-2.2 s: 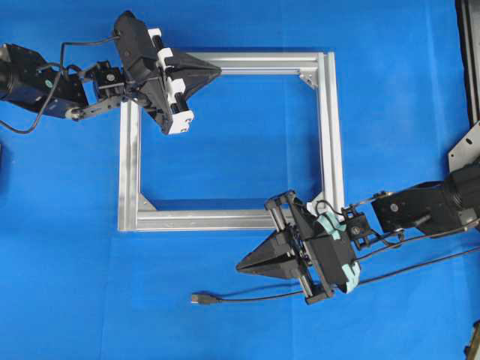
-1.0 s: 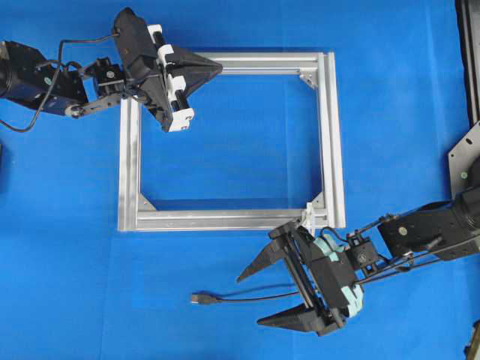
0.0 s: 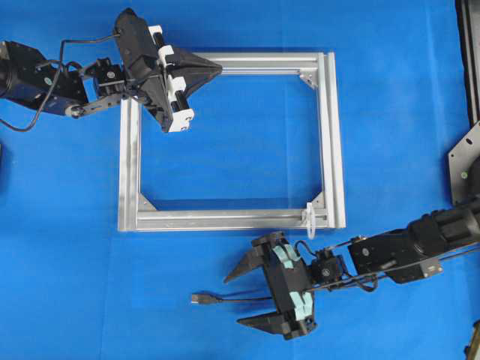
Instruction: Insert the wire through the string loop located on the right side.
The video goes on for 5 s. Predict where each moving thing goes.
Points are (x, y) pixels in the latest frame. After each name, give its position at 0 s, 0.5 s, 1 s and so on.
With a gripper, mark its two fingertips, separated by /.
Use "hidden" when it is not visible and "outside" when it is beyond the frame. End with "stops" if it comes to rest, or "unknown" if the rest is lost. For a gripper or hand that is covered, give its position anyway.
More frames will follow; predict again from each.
black wire with USB plug: (335, 287) (335, 285) (335, 283) (335, 283) (335, 287) (335, 288) (336, 288) (339, 286) (368, 269) (394, 249) (401, 231)
robot's right gripper: (237, 329)/(225, 280) (232, 316)/(226, 290) (231, 303)/(231, 302) (233, 304)/(233, 303) (236, 306)/(236, 305) (236, 306)/(236, 305) (236, 306)/(236, 305) (241, 304)/(241, 303) (296, 292)/(296, 291) (360, 262)/(359, 261) (372, 256)/(371, 255)

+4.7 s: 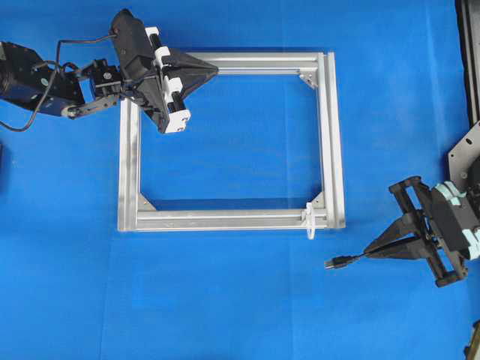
black wire with USB plug: (402, 241) (400, 224) (398, 209) (397, 205) (397, 205) (397, 205) (397, 205) (397, 206) (390, 213) (374, 220) (374, 220)
robot's right gripper: (371, 257)/(370, 256) (369, 246)/(368, 245) (361, 217)/(360, 216) (361, 217)/(360, 215) (361, 217)/(360, 216) (361, 217)/(360, 215) (361, 217)/(360, 215) (360, 217)/(360, 216) (345, 220)/(345, 219) (312, 225)/(312, 224) (311, 225)/(311, 224)

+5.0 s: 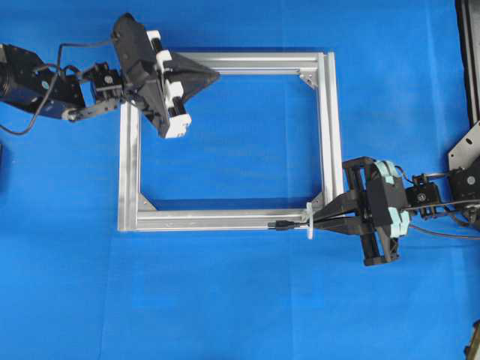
robot's left gripper: (216, 80)/(217, 83) (219, 152)/(219, 156) (210, 227)/(209, 231) (223, 233)/(223, 237) (276, 229)/(276, 233) (285, 224)/(285, 228) (287, 200)/(282, 254) (286, 204)/(281, 255) (286, 203)/(282, 253) stops

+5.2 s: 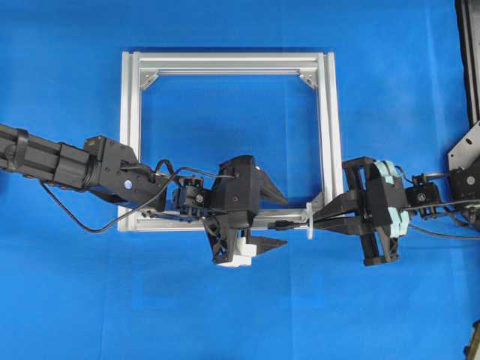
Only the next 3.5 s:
black wire with USB plug: (374, 220) (374, 220) (374, 220) (374, 220) (349, 222) (325, 225) (306, 226) (301, 226)
robot's left gripper: (284, 203)/(281, 249) (286, 222)/(285, 233) (288, 221)/(287, 232) (288, 221)/(287, 232) (242, 213)/(242, 225) (180, 204)/(179, 216) (136, 203)/(134, 214) (133, 206)/(131, 217)
robot's right gripper: (311, 225)/(311, 224) (311, 225)/(311, 224) (314, 234)/(311, 216) (318, 249)/(311, 203) stops

